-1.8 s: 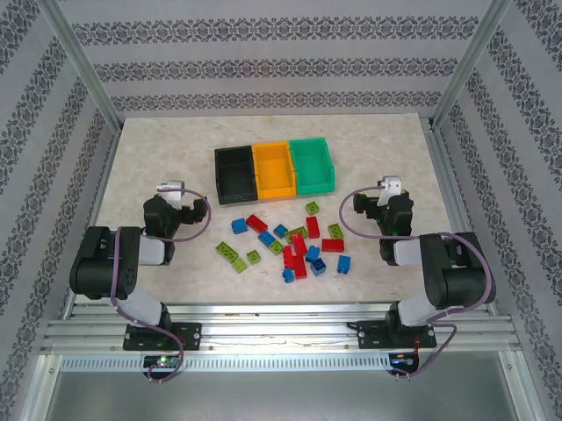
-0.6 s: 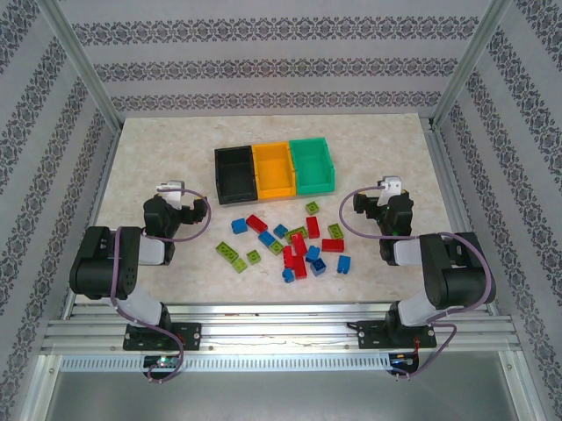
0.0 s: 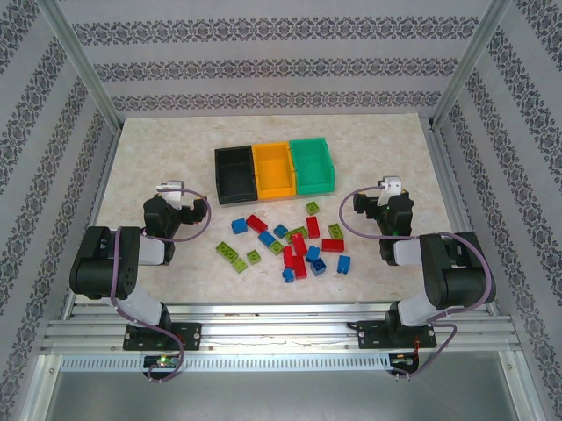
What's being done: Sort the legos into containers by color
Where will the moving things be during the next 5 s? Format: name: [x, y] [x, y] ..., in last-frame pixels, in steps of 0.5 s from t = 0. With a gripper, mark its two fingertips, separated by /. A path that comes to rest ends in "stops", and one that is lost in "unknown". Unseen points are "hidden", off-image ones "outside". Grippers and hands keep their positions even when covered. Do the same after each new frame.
robot's left gripper: [172, 193]/[201, 196] [174, 197]/[203, 201] [157, 194]/[188, 194] [163, 196]/[188, 187] [203, 225]/[228, 216] [213, 232]/[240, 227] [225, 229]/[250, 228] [225, 230]/[246, 230] [230, 231]/[242, 231] [232, 192]/[244, 192] [227, 181]/[244, 180]
robot's right gripper: [362, 190]/[392, 190] [362, 190]/[392, 190] [365, 183]/[397, 183] [363, 171]/[388, 179] [318, 202]/[343, 205] [315, 205]/[342, 207] [315, 204]/[342, 206] [315, 205]/[343, 206] [315, 206]/[343, 207] [318, 204]/[346, 205] [318, 201]/[347, 203]

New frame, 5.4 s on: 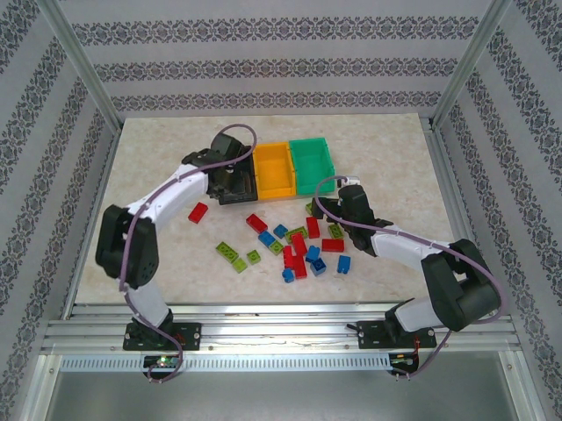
small green lego brick: [254, 257] [254, 257] [254, 257] [254, 257] [254, 257] [254, 257] [254, 257] [254, 258] [257, 265] [259, 269] [259, 269]
robot's left gripper: [224, 190]/[243, 188] [228, 224]/[248, 225] [227, 231]/[249, 230] [244, 235]/[266, 234] [260, 231]/[281, 229] [269, 233]/[288, 226] [259, 243]/[277, 234] [259, 245]/[273, 237] [256, 246]/[267, 241] [253, 222]/[262, 219] [227, 176]/[238, 172]

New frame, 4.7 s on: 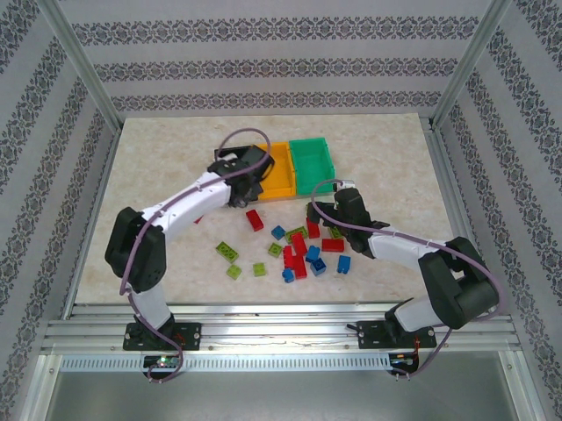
small blue lego brick: [278, 232] [278, 232] [278, 232] hidden hidden hidden hidden hidden [242, 185] hidden hidden
robot's left gripper: [237, 195]/[245, 191] [230, 177]/[244, 172] [259, 211]/[274, 208] [271, 223]/[286, 225] [268, 230]/[284, 239] [273, 226]/[286, 235] [272, 230]/[279, 236] [239, 187]/[248, 189] [227, 178]/[245, 178] [267, 220]/[284, 228] [286, 268]/[301, 281]

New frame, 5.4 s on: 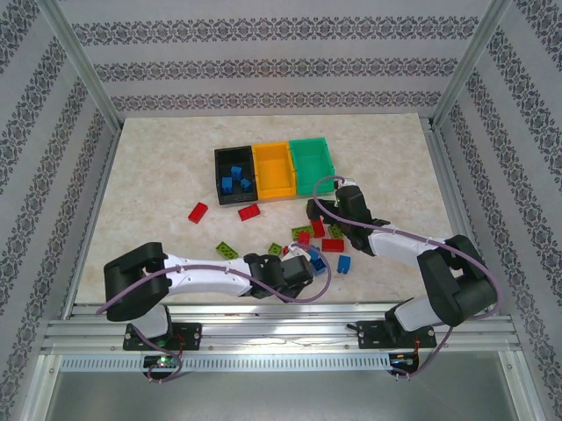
robot's left gripper: [278, 271]/[294, 285] [279, 273]/[293, 285] [281, 269]/[289, 276] [257, 230]/[266, 233] [222, 176]/[231, 175] [234, 156]/[248, 155] [234, 173]/[249, 173] [276, 220]/[290, 227] [307, 248]/[319, 258] [310, 264]/[323, 275] [317, 258]/[331, 270]
robot's right gripper: [313, 203]/[340, 206] [313, 203]/[340, 206] [313, 203]/[340, 206] [313, 203]/[340, 206] [313, 203]/[340, 206] [313, 203]/[340, 206] [313, 203]/[340, 206] [313, 202]/[340, 205] [321, 200]/[349, 205] [332, 197]/[357, 206] [331, 197]/[355, 207]

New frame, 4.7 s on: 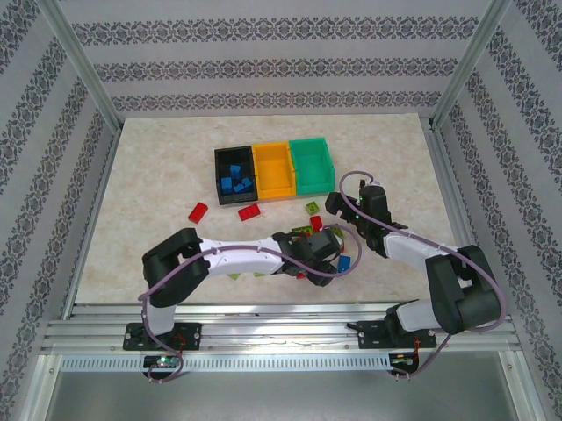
blue lego brick: hidden hidden hidden [317, 276] hidden hidden hidden hidden hidden [237, 176] [237, 176]
robot's left gripper: [314, 262]/[327, 273] [318, 259]/[331, 270] [314, 264]/[323, 271] [309, 258]/[324, 269] [307, 265]/[326, 278] [308, 270]/[323, 280] [308, 264]/[318, 271] [260, 199]/[271, 202] [223, 167]/[240, 168] [222, 186]/[242, 185] [255, 213]/[273, 213]
robot's right gripper: [332, 198]/[357, 207] [331, 197]/[355, 207] [331, 197]/[355, 207] [331, 197]/[355, 207] [331, 198]/[354, 208] [331, 197]/[354, 207] [330, 198]/[354, 207] [330, 198]/[353, 208] [329, 199]/[352, 209] [316, 207]/[337, 212] [309, 233]/[326, 233]

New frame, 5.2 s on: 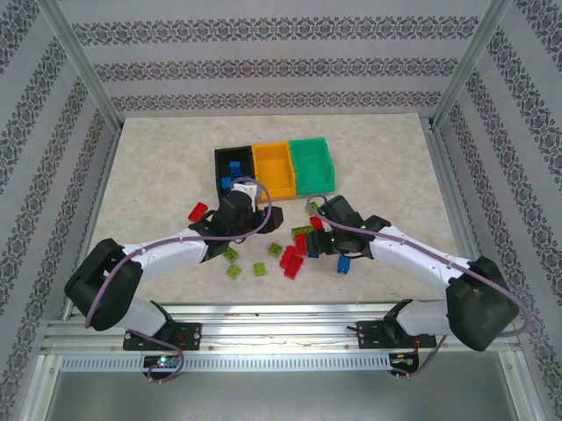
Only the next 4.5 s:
blue lego brick: [313, 249] hidden hidden hidden hidden hidden hidden [226, 173] stops
red lego brick: hidden [349, 246] [353, 245] [361, 242] [370, 240] [370, 240] hidden hidden hidden hidden
robot's left gripper: [262, 212]/[280, 212] [249, 203]/[267, 204] [243, 205]/[262, 206] [231, 208]/[251, 207] [207, 215]/[228, 211] [204, 218]/[225, 213] [205, 218]/[225, 213] [213, 220]/[233, 215] [223, 221]/[242, 216] [223, 217]/[243, 213]
robot's right gripper: [311, 244]/[327, 243] [308, 253]/[324, 251] [309, 252]/[321, 250] [301, 236]/[308, 234] [256, 188]/[263, 186] [236, 159]/[248, 155] [244, 179]/[259, 173] [289, 225]/[304, 220] [334, 252]/[353, 252] [338, 265]/[352, 265]

